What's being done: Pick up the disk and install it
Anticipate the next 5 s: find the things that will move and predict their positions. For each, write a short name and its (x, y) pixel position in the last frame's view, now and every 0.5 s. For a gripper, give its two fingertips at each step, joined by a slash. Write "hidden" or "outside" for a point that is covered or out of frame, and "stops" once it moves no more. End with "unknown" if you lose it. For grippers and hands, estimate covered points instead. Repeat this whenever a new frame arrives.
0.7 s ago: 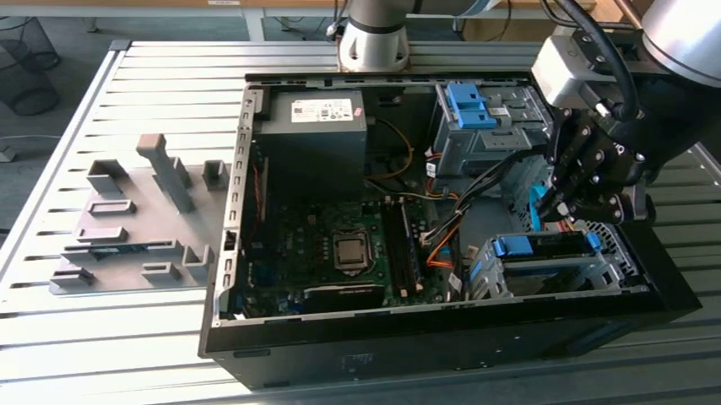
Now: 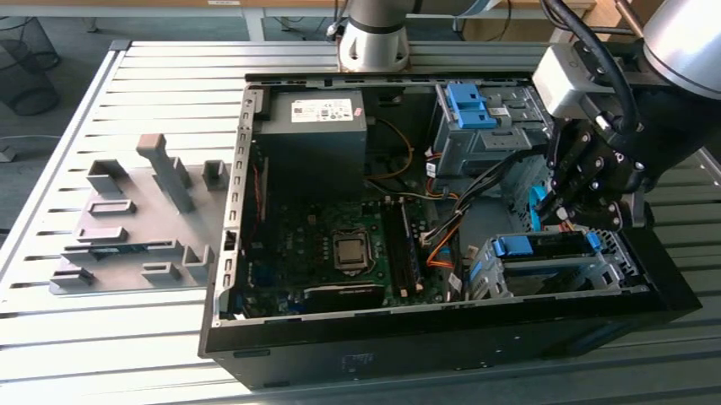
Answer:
gripper: (547, 214)/(549, 220) (546, 214)/(548, 219) (545, 212)/(547, 217) (547, 215)/(549, 221) (548, 220)/(550, 226) (548, 222)/(550, 227) (550, 225)/(551, 230) (551, 230)/(553, 235) stops

